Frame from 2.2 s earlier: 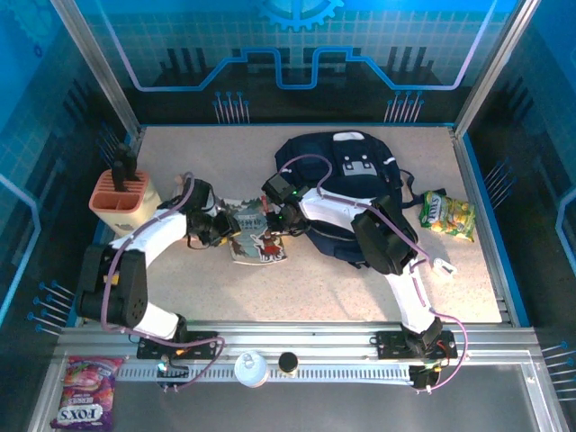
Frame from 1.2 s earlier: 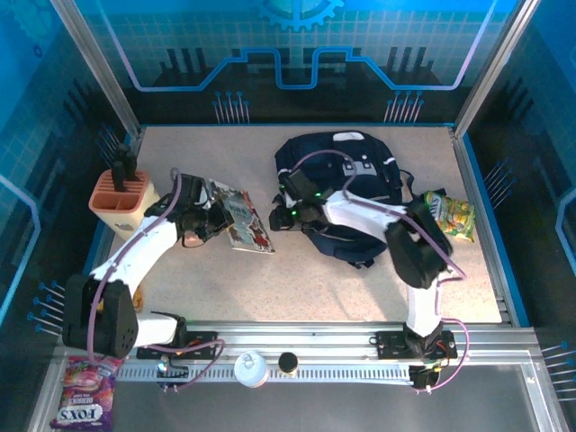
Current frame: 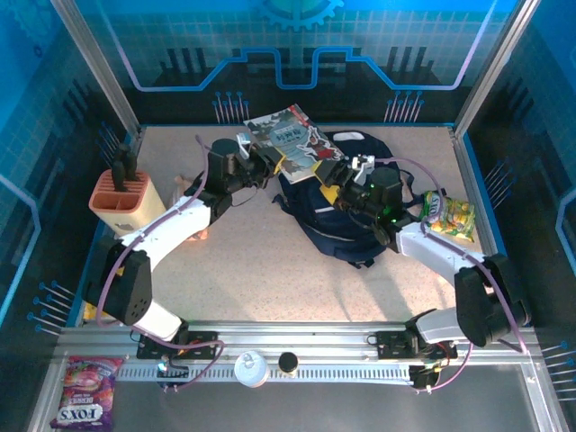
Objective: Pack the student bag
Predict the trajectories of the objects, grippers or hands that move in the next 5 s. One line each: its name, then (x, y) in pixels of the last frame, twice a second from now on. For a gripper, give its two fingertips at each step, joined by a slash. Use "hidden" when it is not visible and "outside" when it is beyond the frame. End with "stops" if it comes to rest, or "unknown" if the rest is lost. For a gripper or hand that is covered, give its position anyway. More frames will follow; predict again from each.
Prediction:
illustrated book: (293, 144) (296, 145) (299, 146) (311, 149) (381, 158) (423, 182) (425, 186) (429, 187) (436, 190) (420, 196) (381, 197)
robot's left gripper: (283, 156)/(283, 155) (285, 156)/(286, 155) (286, 157)/(286, 156) (282, 165)/(293, 155) (305, 179)/(331, 183) (342, 204)/(360, 222) (346, 211)/(356, 227) (349, 215)/(353, 220) (349, 202)/(350, 203) (345, 171)/(346, 172) (348, 170)/(349, 170)
robot's right gripper: (313, 169)/(322, 187) (313, 165)/(316, 179) (309, 163)/(310, 171) (325, 164)/(325, 165) (392, 174)/(393, 175) (424, 197)/(424, 198) (424, 201)/(424, 202) (427, 200)/(427, 201) (437, 206)/(438, 207) (421, 209)/(421, 210) (384, 206)/(384, 206)

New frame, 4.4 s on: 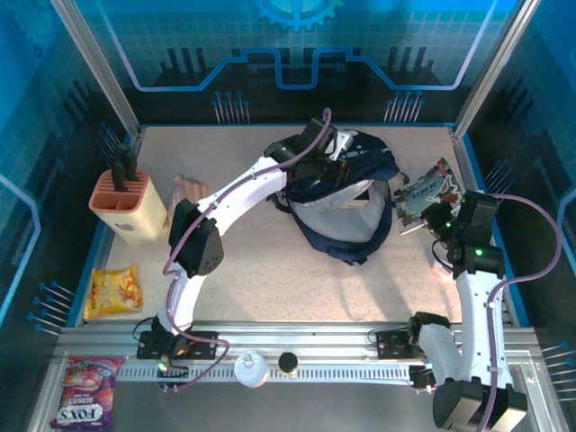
illustrated book: (428, 196) (389, 197) (366, 194) (350, 189) (343, 186) (343, 187) hidden hidden hidden hidden hidden
navy blue backpack: (338, 193) (339, 192) (339, 192) (339, 192) (336, 192) (335, 192) (334, 192) (333, 193) (330, 191) (322, 186) (314, 181)
robot's left gripper: (343, 173)/(344, 173) (348, 170)/(349, 170) (348, 170)/(349, 170) (346, 168)/(347, 168) (343, 167)/(344, 167) (343, 171)/(343, 171) (333, 186)/(349, 186) (270, 183)/(287, 173) (269, 194)/(281, 183) (280, 186)/(282, 184) (269, 188)/(269, 188)
robot's right gripper: (428, 210)/(429, 211) (392, 206)/(393, 207) (368, 204)/(368, 204) (352, 197)/(352, 198) (345, 184)/(346, 196) (367, 197)/(374, 218) (391, 196)/(405, 215) (366, 197)/(385, 213) (355, 201)/(374, 216) (346, 203)/(364, 217) (335, 198)/(353, 207)

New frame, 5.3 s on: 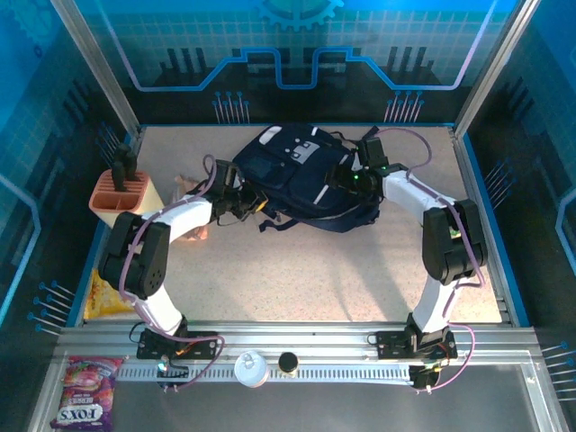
robot's left gripper: (266, 201)/(266, 201) (276, 204)/(276, 204) (281, 206)/(281, 206) (285, 204)/(285, 203) (285, 204)/(285, 204) (285, 204)/(285, 204) (284, 203)/(285, 203) (280, 203)/(281, 202) (278, 200)/(278, 199) (277, 189)/(278, 188) (252, 184)/(265, 174)
robot's right gripper: (330, 181)/(348, 188) (329, 203)/(347, 205) (293, 239)/(302, 238) (295, 222)/(303, 222) (296, 216)/(305, 216) (303, 214)/(307, 215) (316, 219)/(319, 219) (331, 218)/(335, 218) (331, 217)/(332, 217) (352, 221)/(353, 221) (303, 224)/(303, 224)

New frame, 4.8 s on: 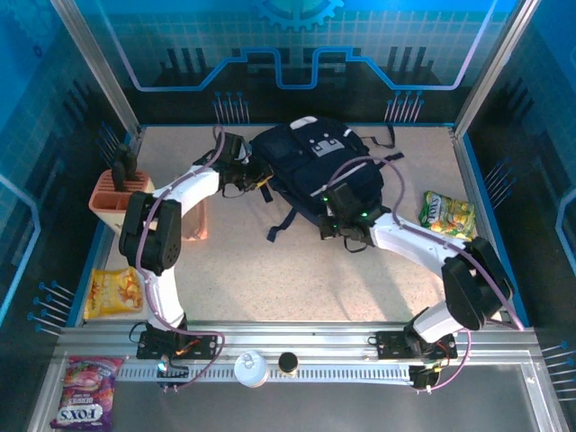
navy blue backpack: (319, 172) (307, 177) (306, 178) (306, 178) (308, 178) (306, 177) (297, 177) stops
robot's left gripper: (266, 180)/(271, 176) (246, 200)/(260, 186) (263, 215)/(274, 199) (272, 210)/(274, 207) (274, 209)/(275, 208) (266, 202)/(268, 200) (233, 203)/(244, 190) (243, 220)/(254, 206) (250, 217)/(251, 216) (249, 212)/(250, 211) (241, 207)/(242, 206)
robot's right gripper: (327, 223)/(327, 223) (282, 225)/(283, 225) (280, 226)/(281, 226) (285, 226)/(286, 226) (327, 225)/(327, 225) (333, 224)/(333, 224) (275, 225)/(276, 225) (271, 231)/(272, 231) (290, 236)/(290, 236) (319, 225)/(319, 225) (337, 214)/(337, 214)

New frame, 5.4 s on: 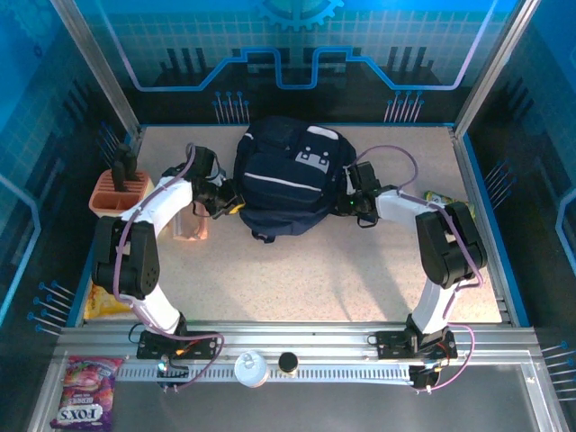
navy blue backpack: (292, 175) (292, 184) (292, 188) (292, 188) (292, 188) (291, 184) (289, 187) (287, 190) stops
robot's left gripper: (241, 207)/(242, 206) (245, 218)/(247, 217) (248, 225)/(272, 221) (288, 193)/(309, 214) (298, 198)/(307, 221) (302, 202)/(305, 210) (297, 200)/(298, 202) (295, 203)/(296, 205) stops
robot's right gripper: (343, 205)/(346, 205) (337, 196)/(351, 198) (341, 193)/(362, 201) (357, 188)/(384, 198) (363, 188)/(389, 199) (356, 184)/(379, 196) (334, 163)/(346, 170) (322, 162)/(332, 166) (321, 176)/(329, 179) (323, 181)/(328, 182) (327, 183)/(328, 183)

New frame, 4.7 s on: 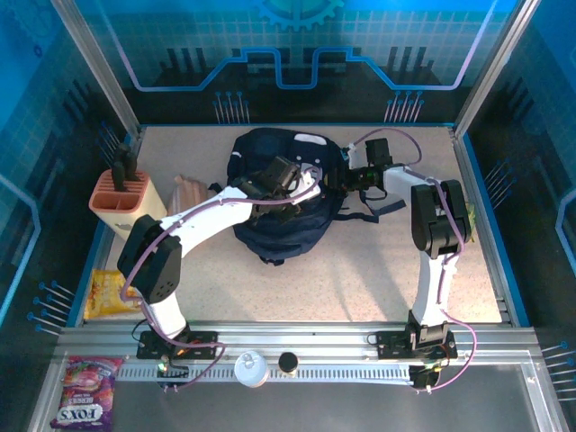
robot's left gripper: (293, 203)/(295, 206) (293, 203)/(294, 205) (297, 194)/(298, 195) (305, 195)/(305, 196) (307, 197)/(308, 197) (309, 193)/(310, 193) (308, 193)/(310, 194) (295, 193)/(306, 201) (282, 229)/(298, 227) (292, 223)/(308, 220) (300, 220)/(308, 219)
robot's right gripper: (325, 182)/(328, 183) (330, 183)/(330, 183) (332, 184)/(332, 185) (322, 199)/(322, 199) (314, 207)/(315, 207) (343, 195)/(353, 200) (329, 179)/(338, 194) (316, 188)/(321, 194) (314, 191)/(316, 193) stops

